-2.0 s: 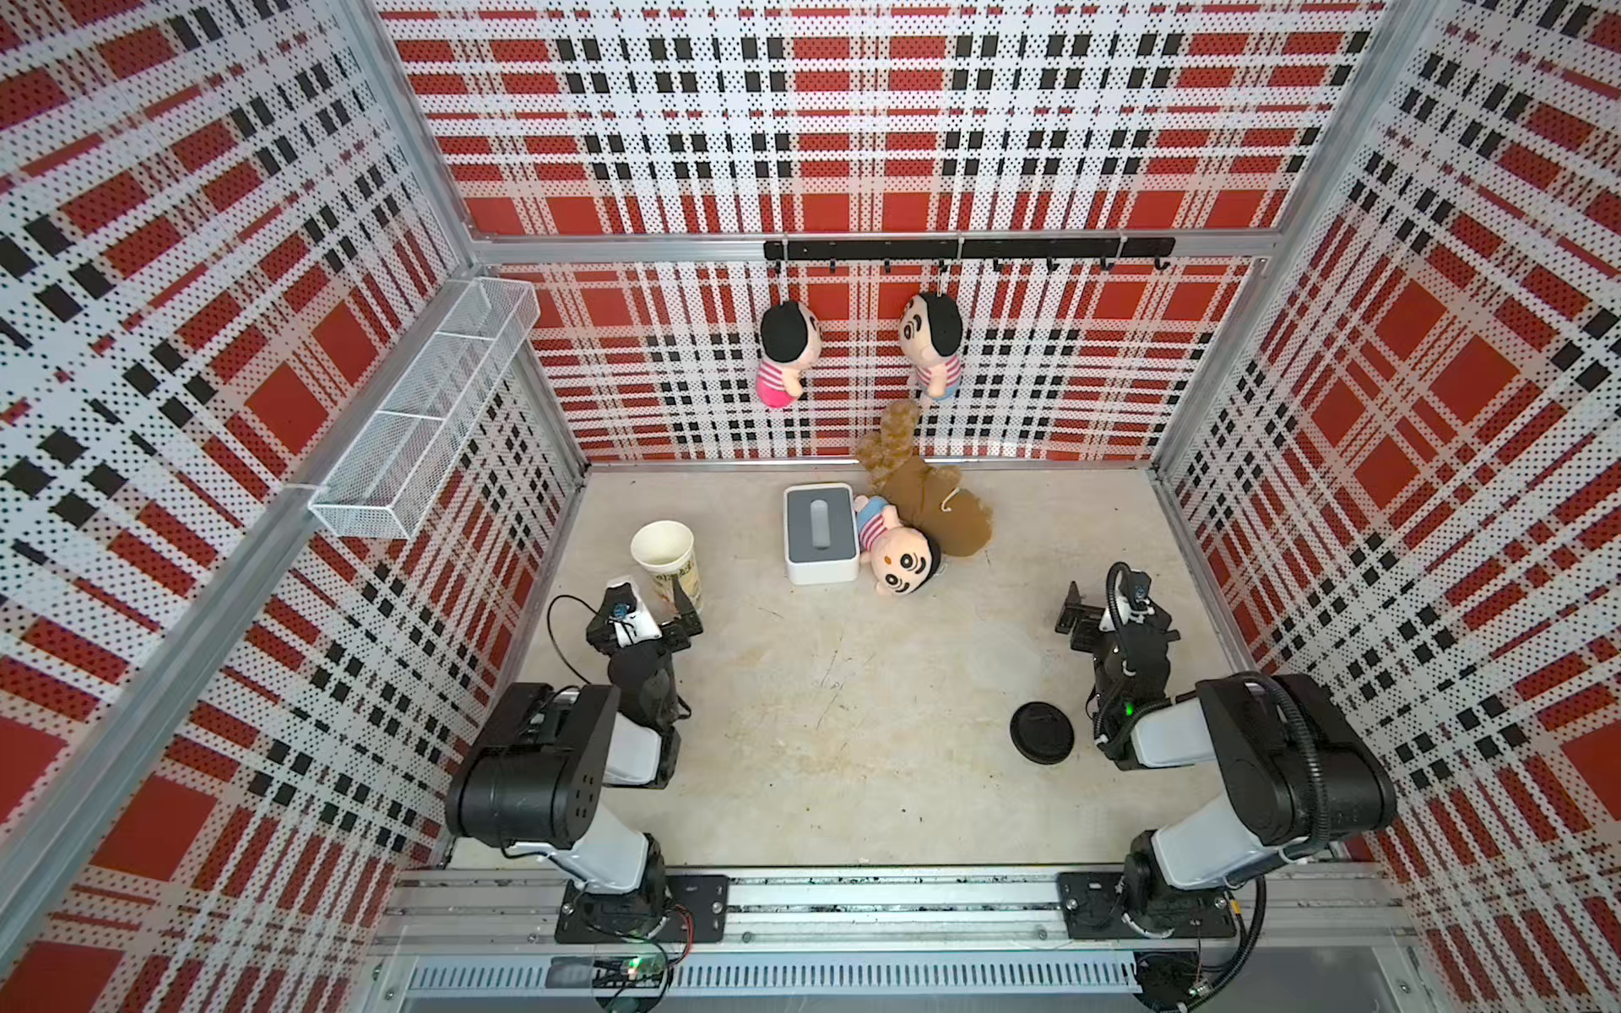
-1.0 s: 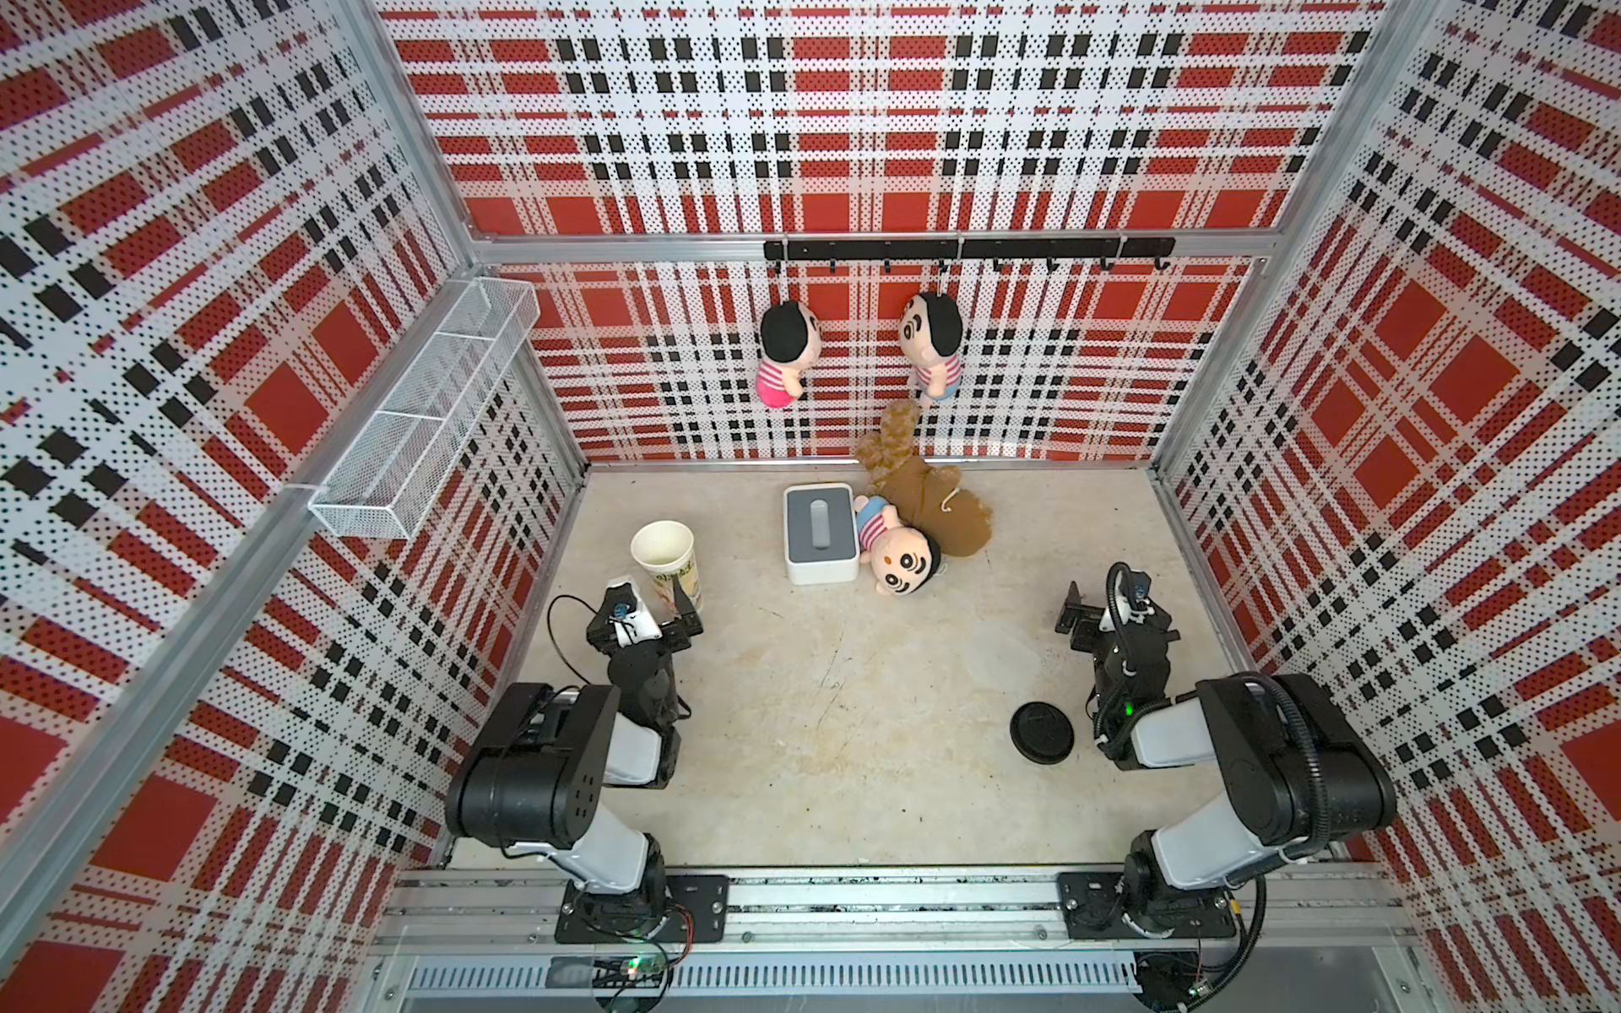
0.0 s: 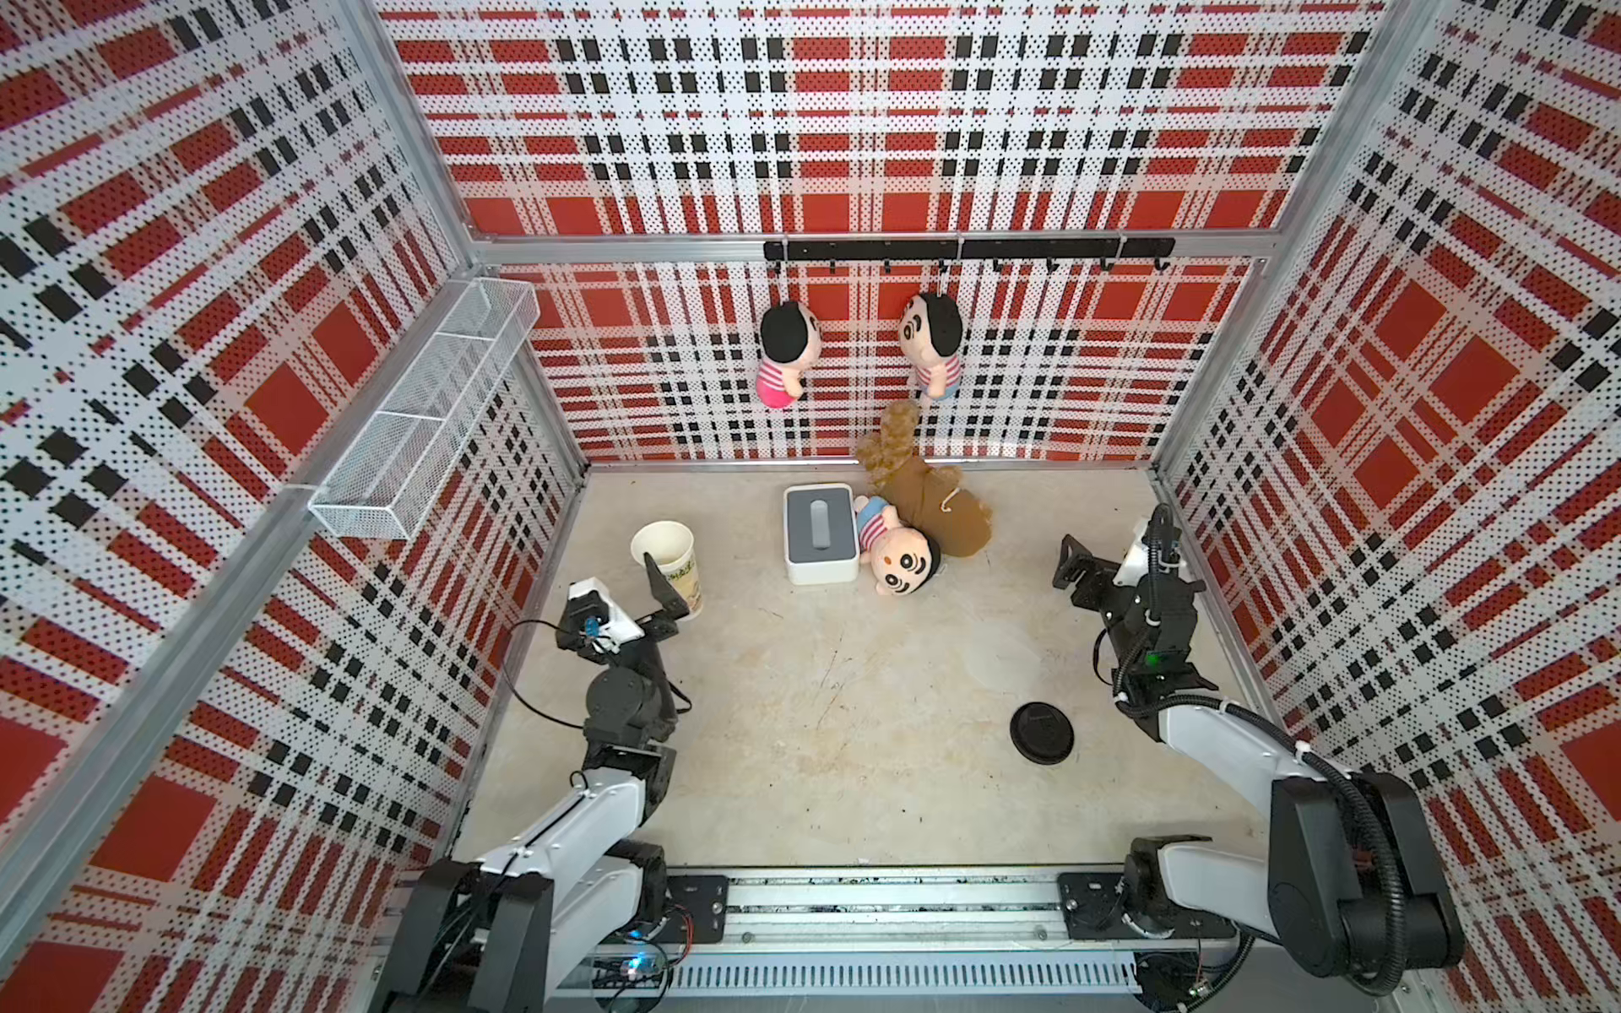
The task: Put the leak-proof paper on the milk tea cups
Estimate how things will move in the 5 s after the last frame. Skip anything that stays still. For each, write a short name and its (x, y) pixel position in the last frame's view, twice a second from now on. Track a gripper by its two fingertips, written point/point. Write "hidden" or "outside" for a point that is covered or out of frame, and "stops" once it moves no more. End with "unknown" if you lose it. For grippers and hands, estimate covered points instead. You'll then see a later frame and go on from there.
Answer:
paper milk tea cup: (669, 562) (669, 562) (670, 559) (668, 557) (666, 555) (676, 551) (726, 550) (838, 615) (903, 653) stops
robot's left gripper: (579, 584)/(649, 556) (639, 578)/(706, 576) (633, 547)/(698, 544) (623, 552)/(688, 549) (624, 542)/(687, 542) (636, 540)/(689, 543) (719, 527)/(772, 548) (878, 620)/(917, 666) (885, 613)/(931, 664) (877, 594)/(927, 645) (837, 582)/(890, 628)
robot's right gripper: (1069, 537)/(1128, 553) (1061, 540)/(1117, 558) (1056, 544)/(1111, 562) (1052, 541)/(1106, 558) (1049, 540)/(1102, 557) (1047, 541)/(1099, 558) (1010, 567)/(1062, 585) (1009, 637)/(1052, 650) stops

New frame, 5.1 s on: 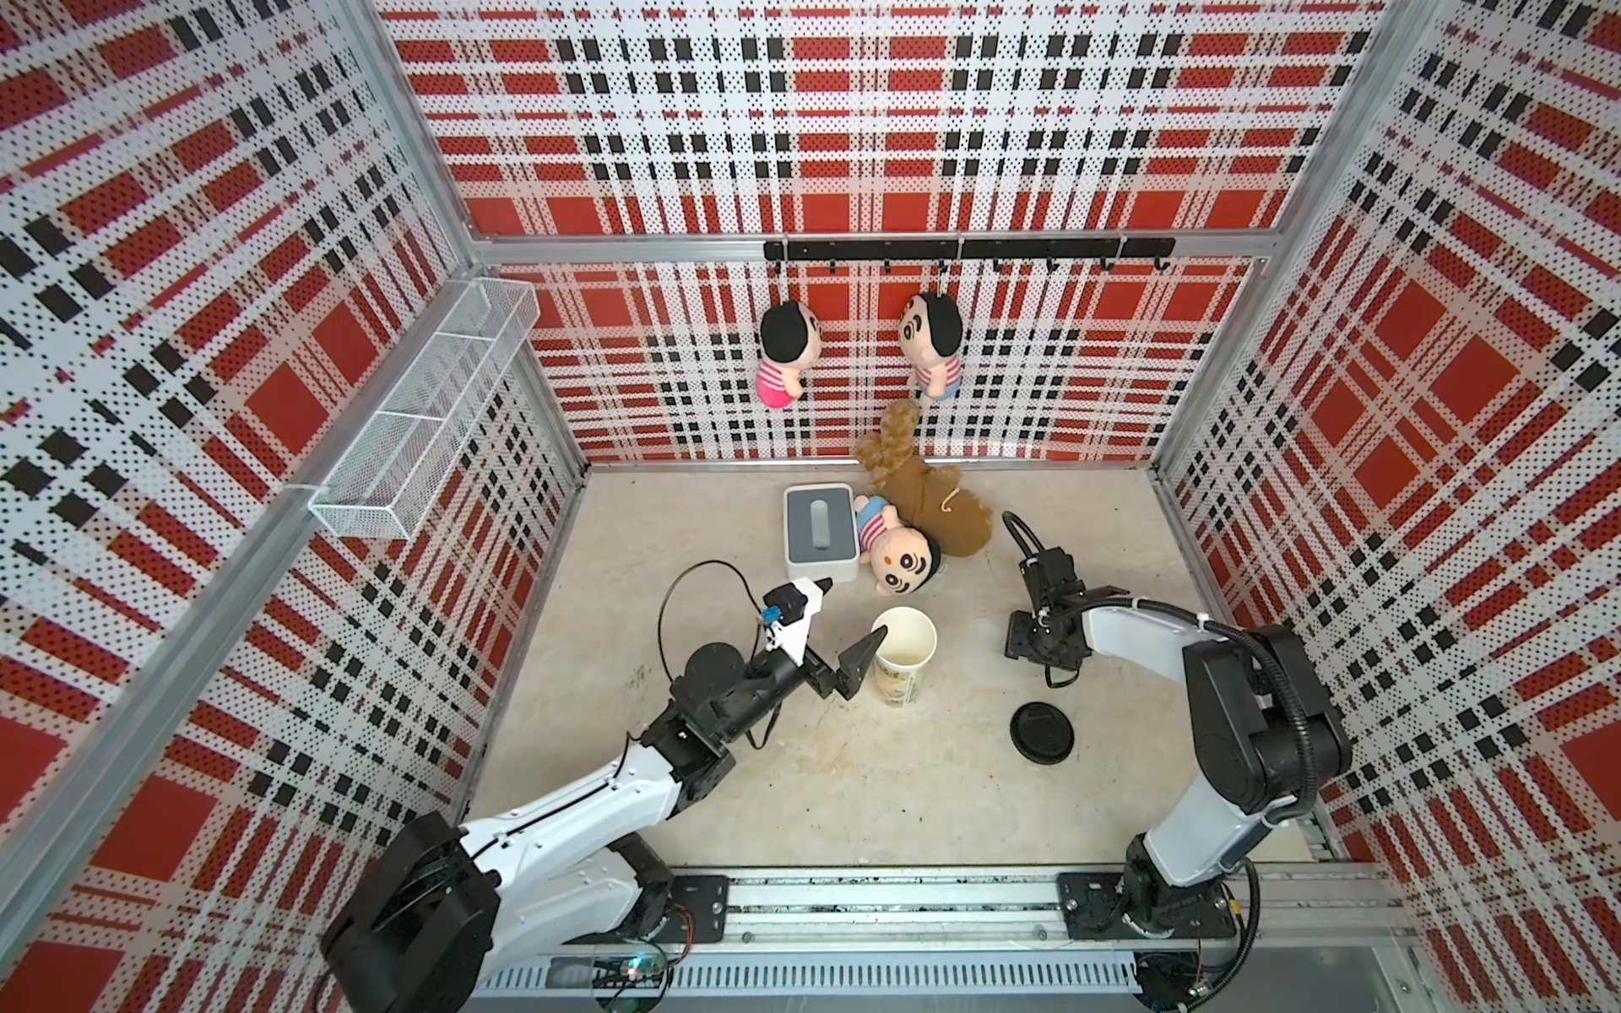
translucent round leak-proof paper: (1000, 656) (1000, 656) (1000, 656) (999, 654) (995, 644) (991, 626) (987, 597) (955, 559) (906, 577) (896, 578) (892, 583)
robot's left gripper: (831, 581)/(884, 627) (815, 586)/(868, 630) (813, 586)/(866, 632) (817, 589)/(868, 636) (807, 593)/(859, 639) (796, 596)/(849, 642) (816, 573)/(866, 615) (892, 552)/(931, 576) (864, 571)/(891, 584) (875, 580)/(877, 582) (881, 589)/(882, 590)
robot's right gripper: (1011, 644)/(1047, 652) (1023, 641)/(1029, 642) (1026, 626)/(1029, 627) (984, 634)/(1032, 642) (1002, 634)/(1021, 636) (1013, 636)/(1015, 636) (1019, 603)/(1022, 603) (974, 550)/(977, 550) (933, 560)/(936, 560) (920, 554)/(922, 553) (923, 568)/(970, 550)

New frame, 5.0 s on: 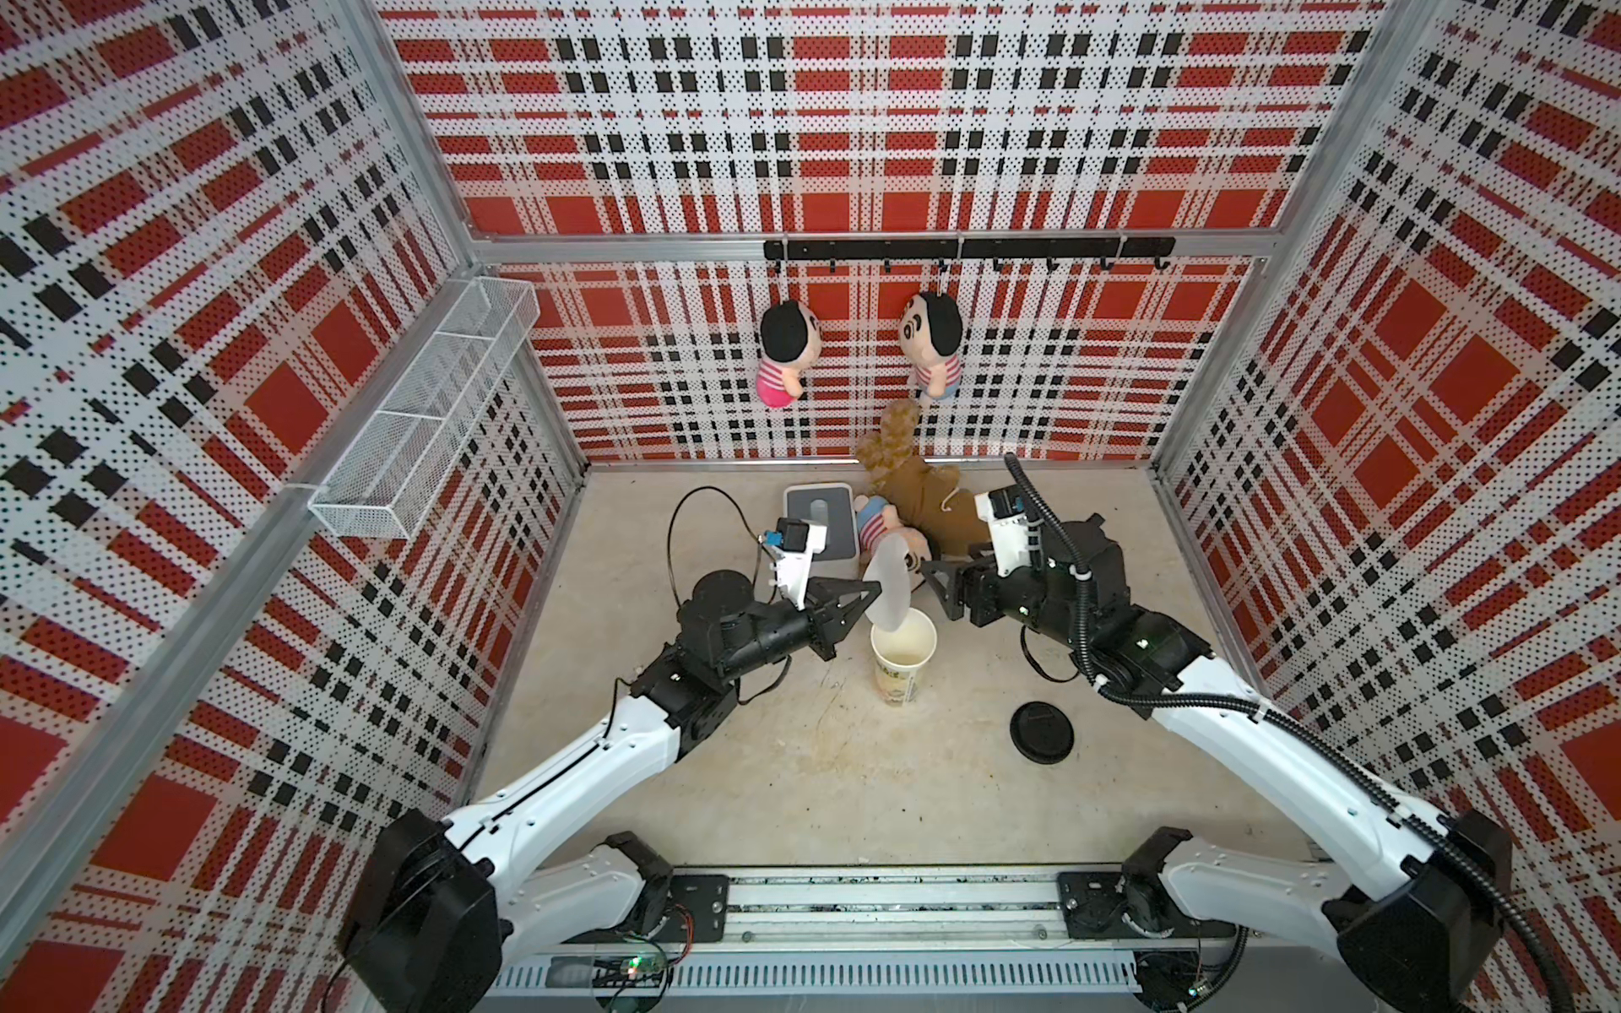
translucent round leak-proof paper: (889, 580) (918, 620) (903, 621) stops
robot's left gripper: (879, 588)/(880, 588) (901, 613)/(902, 613) (878, 617)/(879, 617) (872, 621)/(873, 621) (869, 623)/(875, 623) stops
robot's right gripper: (922, 567)/(967, 550) (927, 591)/(962, 573) (923, 598)/(950, 588) (923, 595)/(952, 587) (924, 600)/(954, 593) (924, 608)/(954, 601) (926, 609)/(956, 602) (926, 610)/(957, 602) (928, 613)/(958, 606) (929, 614)/(962, 605) (936, 611)/(975, 601)

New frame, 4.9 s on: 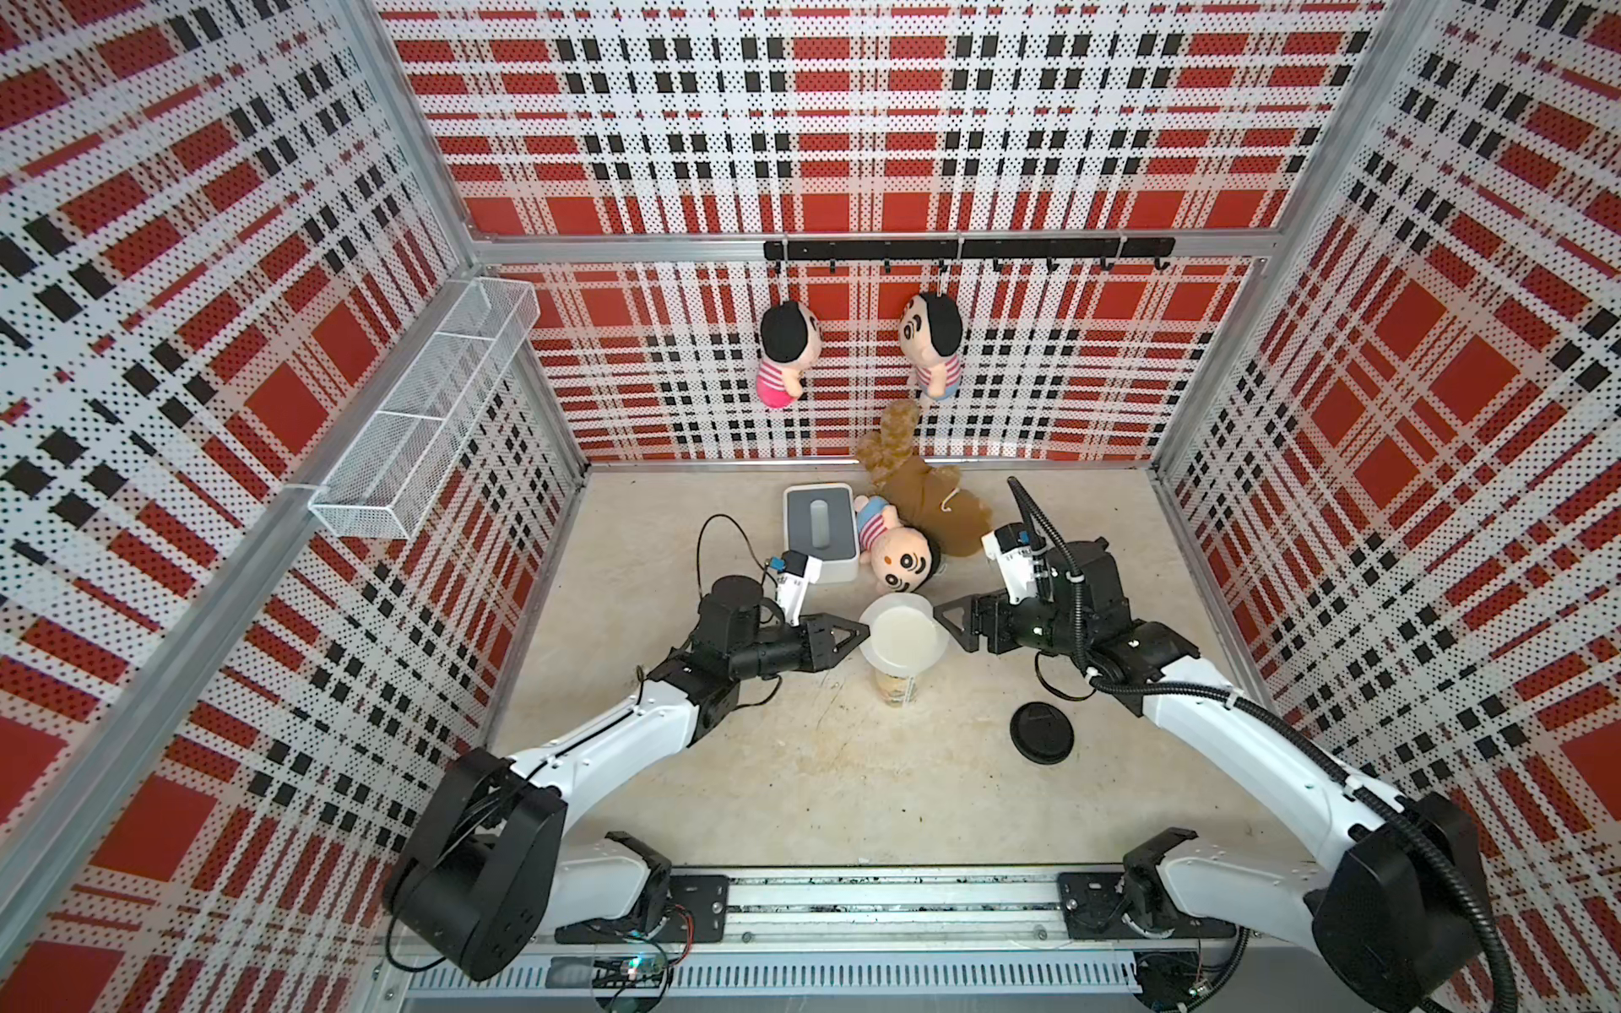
black cup lid: (1041, 732) (1041, 732) (1041, 732) (1041, 732) (1039, 730) (1036, 715) (1025, 652) (975, 593) (910, 613) (904, 629) (902, 633)
robot's left gripper: (860, 631)/(868, 631) (860, 632)/(869, 632) (846, 620)/(866, 620) (767, 582)/(800, 579) (730, 592)/(755, 577) (739, 585)/(773, 573) (762, 589)/(804, 580) (786, 590)/(831, 586) stops
robot's right gripper: (935, 611)/(974, 602) (939, 610)/(982, 602) (1003, 660)/(1066, 674) (1015, 711)/(1072, 726) (1016, 718)/(1067, 730) (1014, 713)/(1062, 723) (1011, 636)/(1060, 644) (917, 568)/(969, 559) (877, 611)/(926, 596) (880, 631)/(928, 614) (879, 635)/(926, 619)

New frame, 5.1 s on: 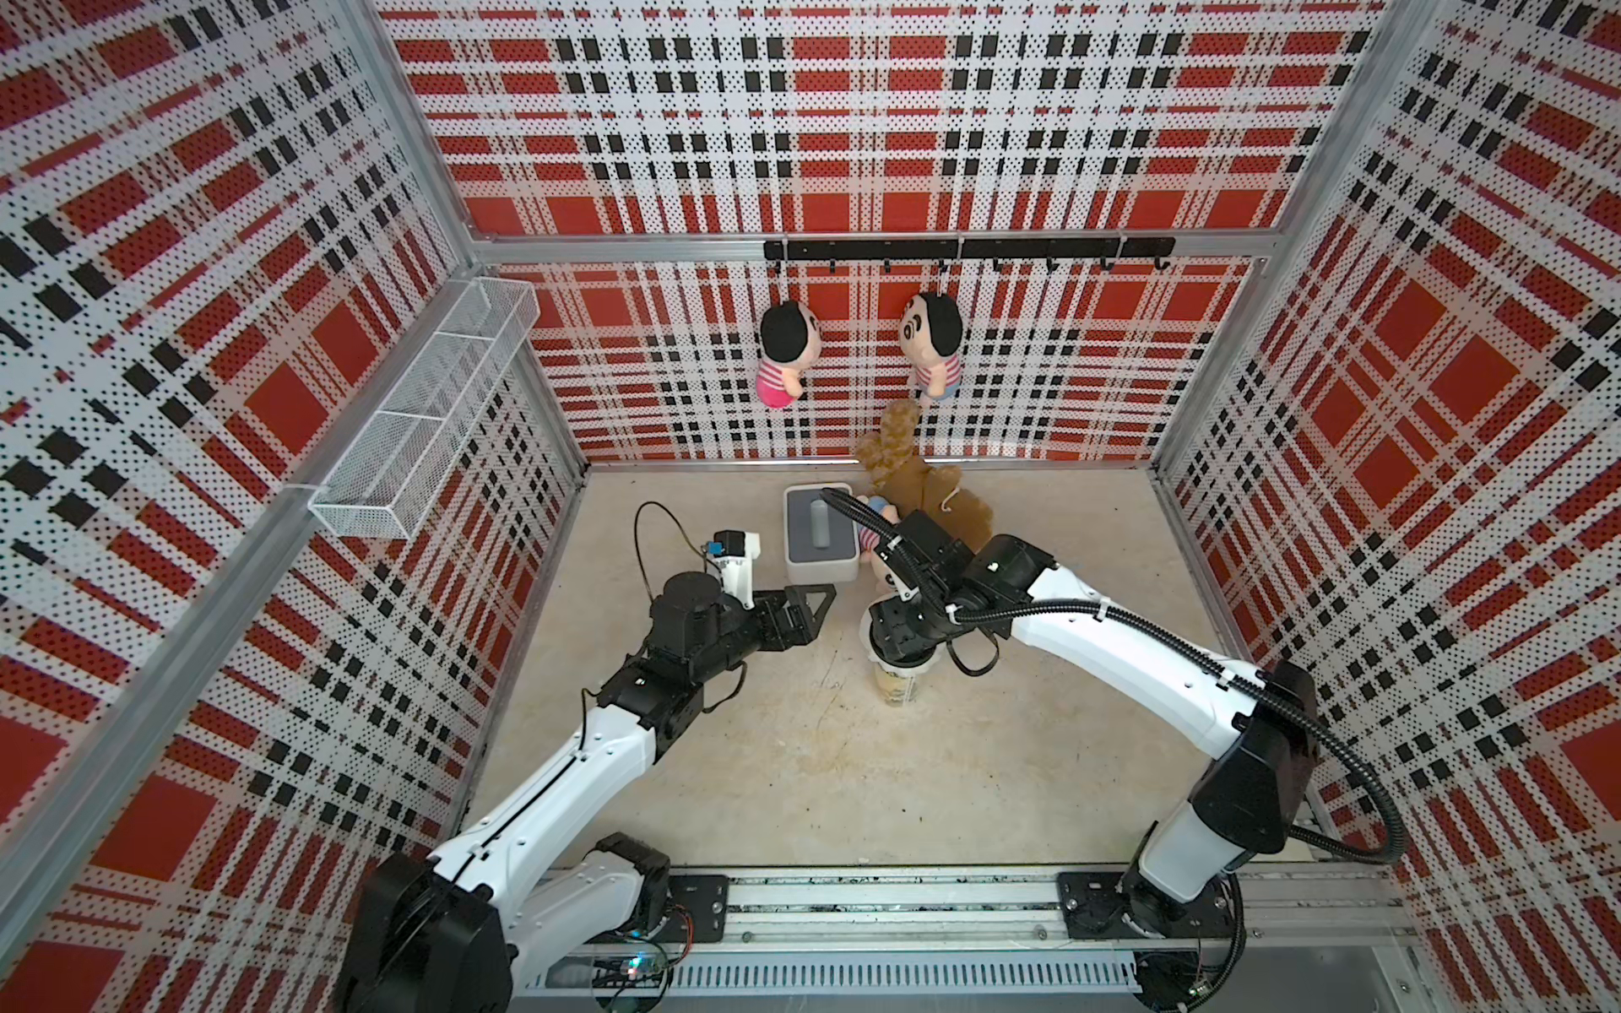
robot's left gripper: (788, 595)/(834, 591) (824, 604)/(872, 607) (846, 605)/(894, 614) (852, 595)/(903, 607) (848, 601)/(898, 613) (849, 608)/(897, 620) (859, 616)/(904, 630) stops
robot's right gripper: (879, 635)/(925, 619) (881, 635)/(927, 620) (886, 639)/(930, 625) (881, 644)/(924, 628) (881, 642)/(923, 624) (881, 649)/(928, 623) (883, 631)/(931, 607) (909, 658)/(945, 646) (918, 660)/(946, 655) (920, 667)/(936, 668) (925, 623)/(943, 625)

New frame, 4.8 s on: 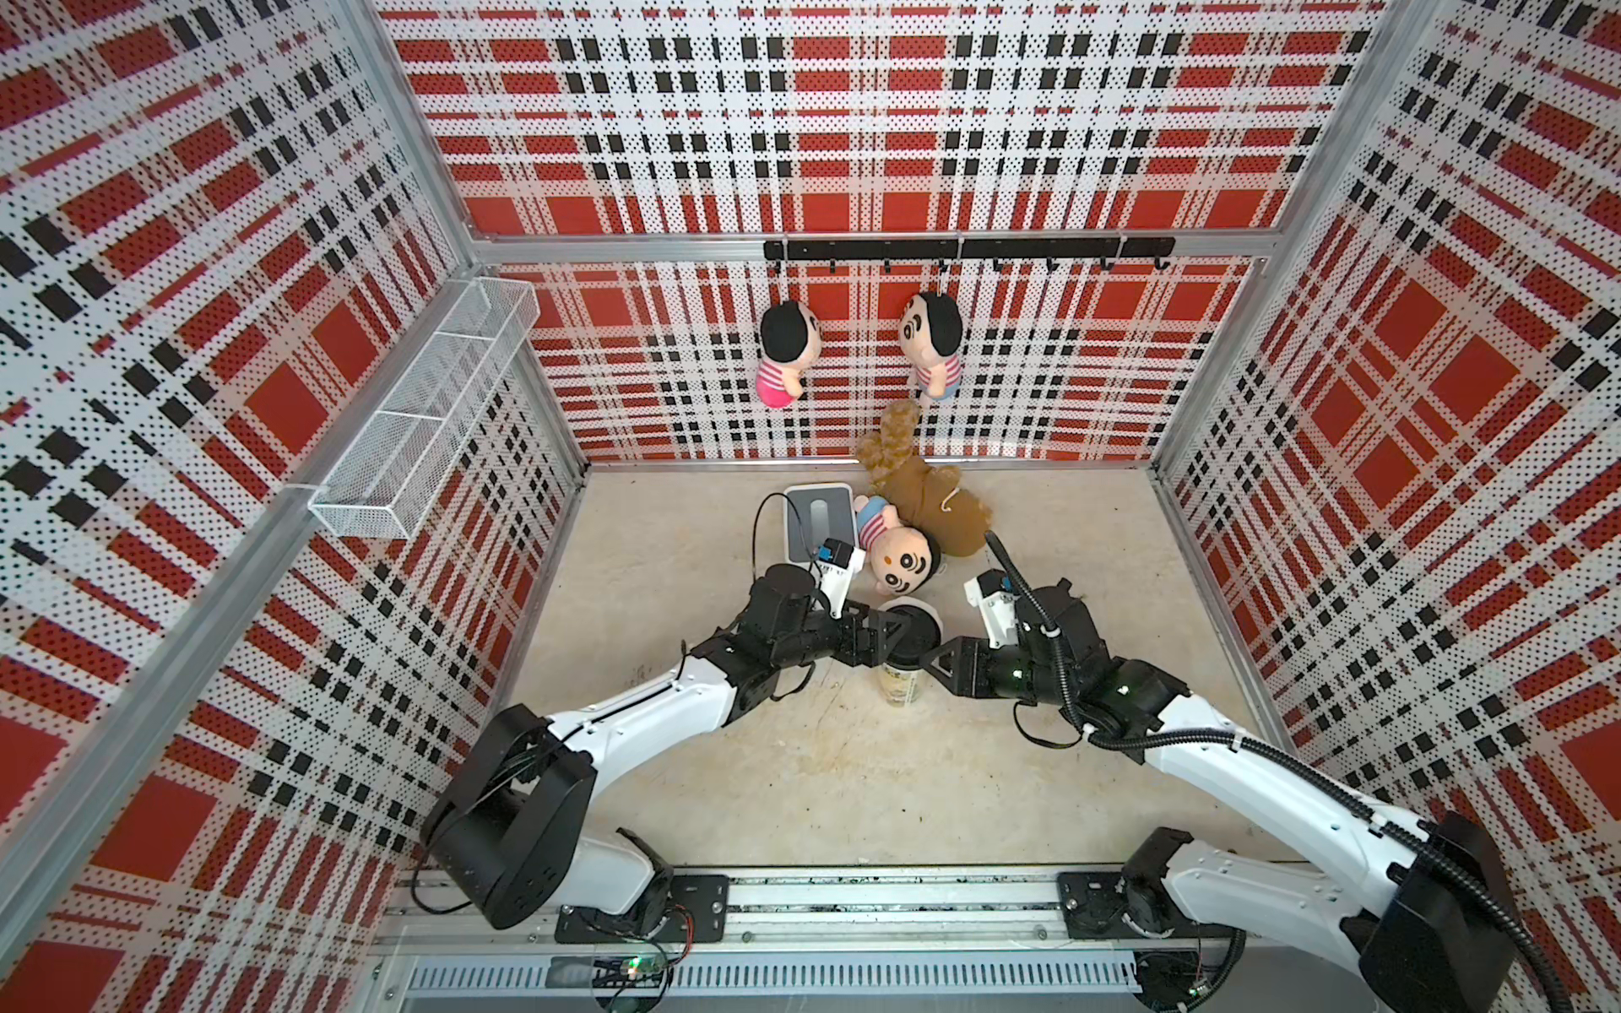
robot's right gripper: (923, 656)/(942, 658) (929, 623)/(947, 625) (931, 624)/(947, 626) (940, 639)/(951, 641) (927, 618)/(950, 621) (938, 611)/(957, 615) (938, 628)/(955, 631) (944, 636)/(954, 638) (945, 625)/(968, 628) (923, 631)/(953, 633) (909, 611)/(928, 609)

